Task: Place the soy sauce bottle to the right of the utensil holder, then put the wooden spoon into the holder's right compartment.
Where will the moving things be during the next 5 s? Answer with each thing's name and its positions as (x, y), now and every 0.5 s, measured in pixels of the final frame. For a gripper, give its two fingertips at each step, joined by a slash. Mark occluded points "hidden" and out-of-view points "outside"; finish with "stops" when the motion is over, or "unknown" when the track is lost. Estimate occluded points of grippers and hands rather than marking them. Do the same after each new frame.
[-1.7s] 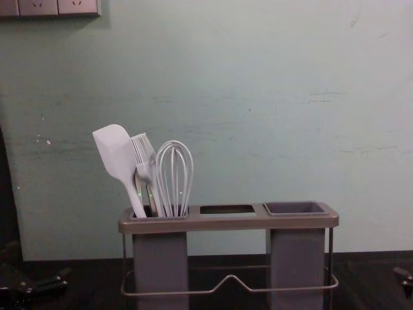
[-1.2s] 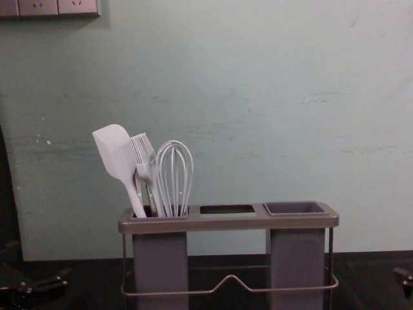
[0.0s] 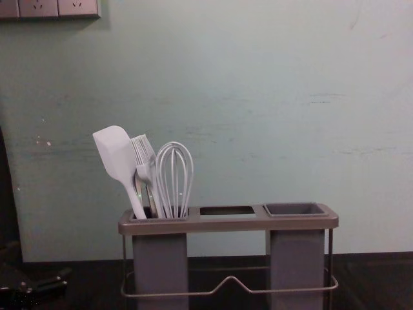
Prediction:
soy sauce bottle with red cap: hidden hidden hidden hidden hidden hidden hidden hidden (401, 267) (393, 265) (385, 262)
right gripper: outside outside outside outside (398, 266)/(412, 258) outside outside outside (383, 214)/(405, 206) (376, 212)/(398, 204) (368, 209)/(391, 203)

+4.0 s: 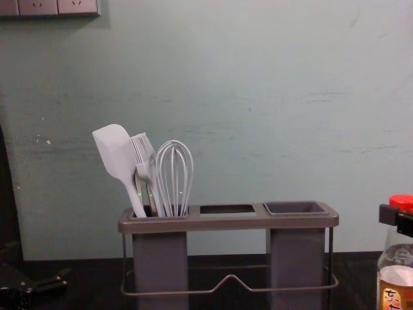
soy sauce bottle with red cap: (401, 267) (393, 265) (385, 262) (377, 260) (369, 260) (365, 263) stops
right gripper: (383, 214)/(405, 206) (376, 212)/(398, 204) (368, 209)/(391, 203) (361, 207)/(384, 201) (353, 209)/(376, 202) (348, 210)/(369, 200) (354, 205)/(384, 189) (363, 198)/(404, 175) (344, 215)/(389, 182) (319, 269)/(363, 226) (309, 305)/(349, 273)

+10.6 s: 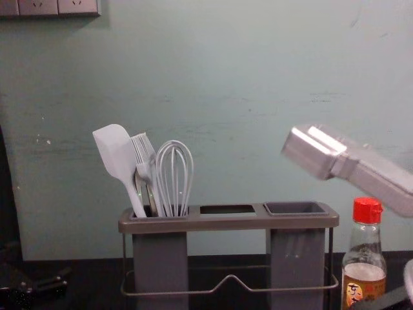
wooden spoon: hidden (308, 304) (340, 278) (368, 254) (381, 236) (382, 206) (373, 149) (348, 114) (318, 97) (299, 86) (295, 109)
right gripper: outside (279, 309)/(325, 281) (295, 267)/(345, 226) (312, 227)/(364, 179) (325, 201)/(381, 157) (326, 167)/(386, 123) (322, 102)/(385, 58) (306, 63)/(364, 25) (278, 54)/(332, 16) (265, 46)/(316, 12) (261, 68)/(311, 35)

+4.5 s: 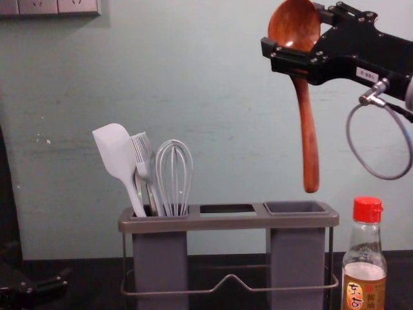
wooden spoon: (299, 86) (295, 109) (291, 133) (290, 159) (291, 186) (288, 210) (281, 227) stops
right gripper: (265, 46)/(316, 12) (261, 68)/(311, 35) (257, 90)/(306, 57) (256, 115)/(304, 83) (257, 142)/(303, 109) (258, 157)/(304, 123) (259, 154)/(308, 118) (270, 122)/(324, 84) (299, 129)/(360, 84) (351, 211)/(397, 176) outside

